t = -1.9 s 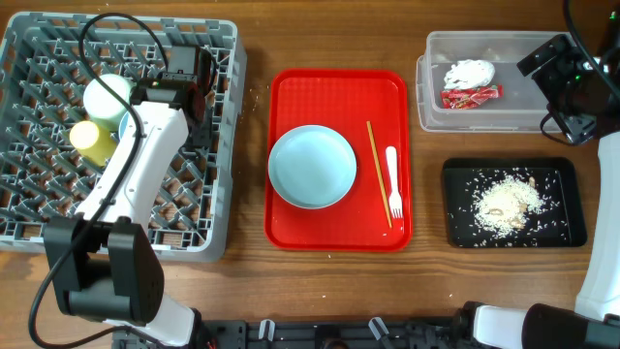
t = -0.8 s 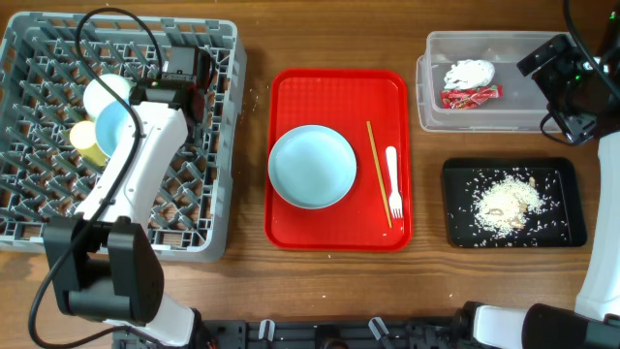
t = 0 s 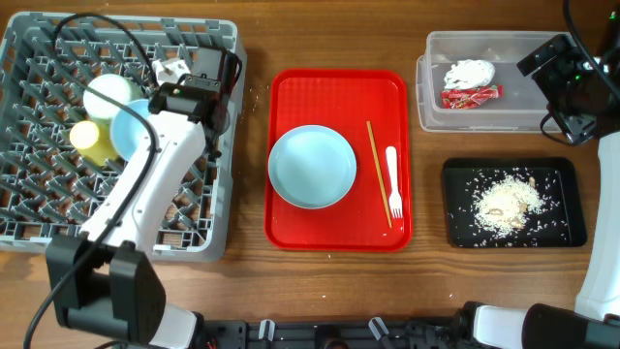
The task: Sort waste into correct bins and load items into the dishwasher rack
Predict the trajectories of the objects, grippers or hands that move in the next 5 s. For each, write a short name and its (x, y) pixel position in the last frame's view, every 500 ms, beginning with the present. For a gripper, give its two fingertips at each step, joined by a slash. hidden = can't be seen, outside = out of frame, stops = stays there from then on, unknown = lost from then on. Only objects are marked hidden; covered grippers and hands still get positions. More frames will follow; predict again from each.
light blue bowl: (139, 130) (179, 139) (137, 145) (127, 150) (168, 138) (185, 134) stops
robot's left gripper: (178, 120)/(178, 120) (198, 111)/(198, 111) (139, 127)/(139, 127) (129, 131)/(129, 131) (137, 121)/(137, 121) (155, 132)/(155, 132) (158, 143)/(158, 143) (146, 148)/(146, 148) (135, 143)/(136, 142) (161, 129)/(161, 129) (158, 143)/(158, 143)

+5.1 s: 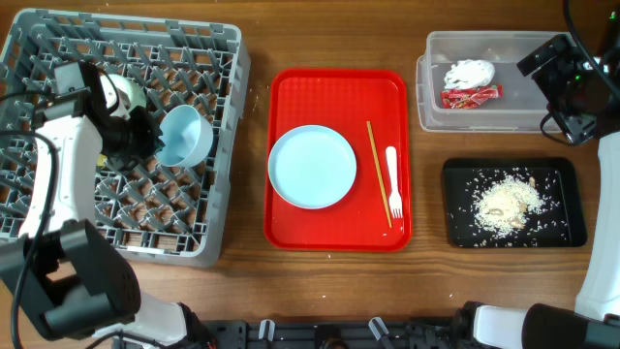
light blue bowl: (183, 136) (177, 143) (186, 135) (188, 135) (185, 137) (176, 143) (178, 147) (191, 159) (197, 164) stops
robot's left gripper: (162, 146)/(162, 145) (166, 147)/(166, 147) (156, 158)/(156, 158) (131, 153)/(131, 153) (176, 141)/(176, 141) (166, 153)/(166, 153) (166, 156)/(167, 155) (147, 167)/(147, 167) (190, 155)/(218, 147) (95, 195)/(113, 167) (56, 233)/(57, 199)
robot's right gripper: (529, 62)/(563, 109) (529, 62)/(563, 109) (529, 62)/(563, 109) (529, 62)/(563, 109) (529, 62)/(563, 109) (529, 62)/(563, 109) (529, 62)/(563, 109) (529, 62)/(563, 109) (529, 62)/(563, 109) (537, 42)/(566, 92) (359, 91)/(394, 116)

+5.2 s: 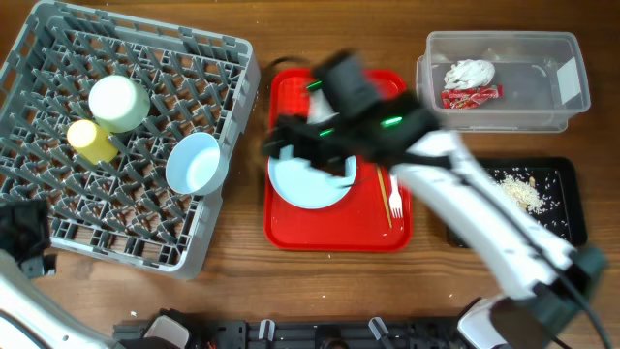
light blue bowl: (197, 164) (197, 164) (170, 163) (177, 163) (184, 163) (191, 163) (193, 161) (205, 166) (199, 164) (187, 161) (176, 159)
robot's left gripper: (52, 252)/(47, 213) (58, 275)/(47, 218) (58, 275)/(47, 218) (58, 274)/(48, 217) (89, 242)/(99, 187) (93, 231)/(102, 189) (197, 165)/(212, 159) (204, 164)/(224, 163) (193, 159)/(221, 157) (159, 169)/(190, 154) (188, 162)/(223, 150)
robot's right gripper: (256, 153)/(301, 164) (194, 178)/(235, 191) (179, 174)/(194, 179) (191, 153)/(204, 154) (203, 102)/(222, 98) (196, 113)/(231, 105) outside/(429, 20) (449, 35)/(493, 68) stops

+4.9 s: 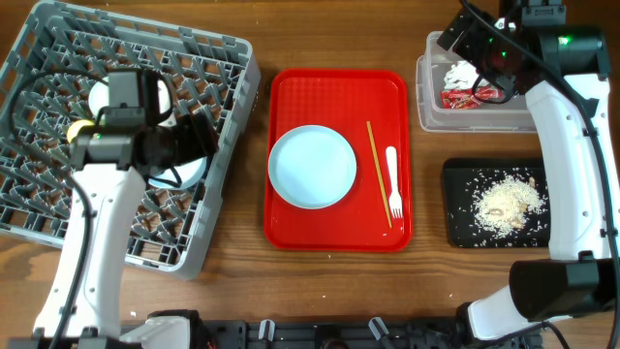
light blue bowl: (176, 159) (174, 160) (170, 159) (169, 134) (125, 136) (137, 150) (134, 158) (124, 162) (118, 175) (120, 181) (120, 181)
robot's left gripper: (177, 152)/(214, 138) (185, 165)/(211, 158) (193, 152)/(193, 152) (195, 106)/(195, 106) (123, 113)/(123, 113) (131, 126)/(131, 125) (132, 134)/(132, 133) (101, 178)/(94, 157) (97, 162)/(97, 162) (109, 182)/(109, 182) (175, 191)/(176, 191)

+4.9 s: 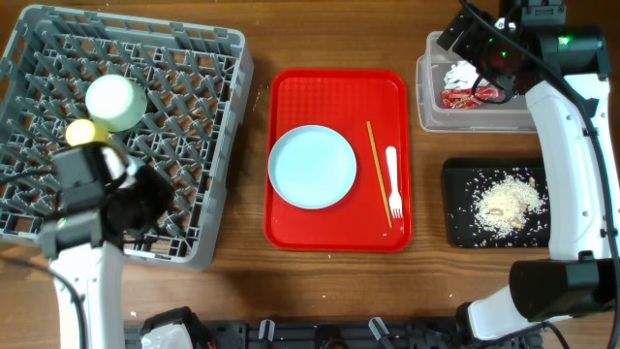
light blue plate: (312, 167) (312, 167) (312, 167) (312, 167) (312, 167) (312, 167) (312, 167) (312, 167) (312, 167) (304, 170) (292, 162)
robot's left gripper: (166, 188)/(166, 188) (194, 197)/(194, 197) (206, 180)/(206, 180) (204, 180)/(204, 180) (208, 180)/(208, 180) (213, 170)/(213, 170) (193, 180)/(203, 169) (106, 243)/(124, 191) (109, 253)/(125, 199) (109, 254)/(126, 200) (115, 249)/(133, 200)
robot's right gripper: (450, 35)/(494, 68) (450, 35)/(494, 68) (450, 35)/(494, 68) (450, 35)/(494, 68) (450, 35)/(494, 68) (450, 35)/(494, 68) (450, 35)/(494, 68) (395, 41)/(434, 73) (334, 181)/(367, 190) (341, 186)/(341, 186) (333, 168)/(333, 168)

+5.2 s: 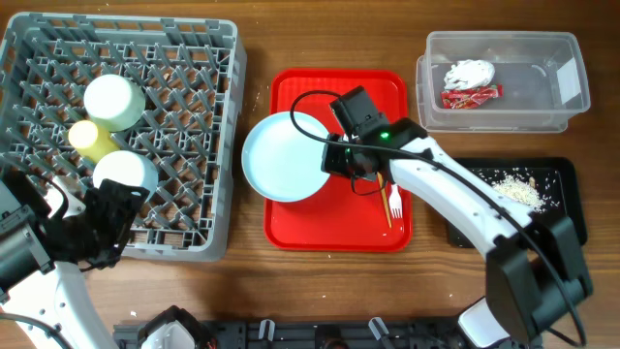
light blue plate: (288, 156) (213, 112) (172, 139) (163, 157) (163, 163) (163, 164) (160, 166) (158, 167) (158, 168) (163, 169) (171, 173)
robot's left gripper: (128, 230)/(145, 193) (122, 215)/(139, 180) (126, 224)/(142, 189) (127, 222)/(144, 188) (132, 187)/(132, 186) (213, 151)/(213, 151) (198, 155)/(198, 155) (195, 154)/(195, 154) (194, 162)/(194, 162) (200, 163)/(200, 163) (204, 168)/(204, 168)
robot's right gripper: (332, 164)/(332, 164) (261, 131)/(261, 131) (227, 153)/(227, 153) (212, 175)/(213, 176) (227, 114)/(260, 125) (410, 81)/(450, 114) (431, 89)/(474, 119) (423, 116)/(465, 143) stops

